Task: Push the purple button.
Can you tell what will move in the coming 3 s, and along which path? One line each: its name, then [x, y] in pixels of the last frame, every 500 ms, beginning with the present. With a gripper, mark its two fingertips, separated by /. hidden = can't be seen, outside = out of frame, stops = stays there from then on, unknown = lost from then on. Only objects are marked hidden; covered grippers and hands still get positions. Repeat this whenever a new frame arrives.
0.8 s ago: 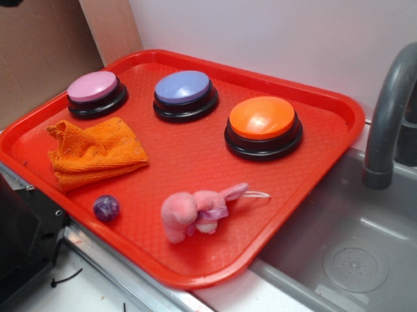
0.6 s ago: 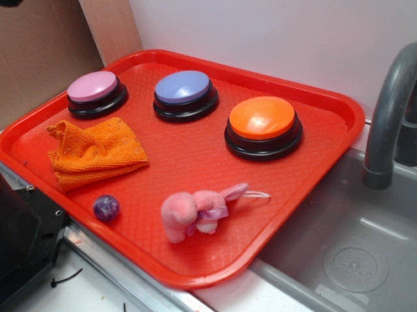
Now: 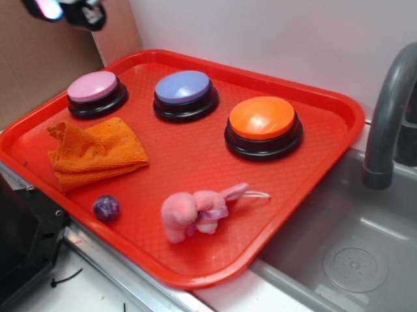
robot's right gripper: [71, 25]/[104, 32] [158, 48]/[188, 61] [172, 69]/[198, 88] [167, 83]/[193, 106] [142, 59]/[170, 79] [126, 43]/[156, 62] [114, 30]/[146, 47]

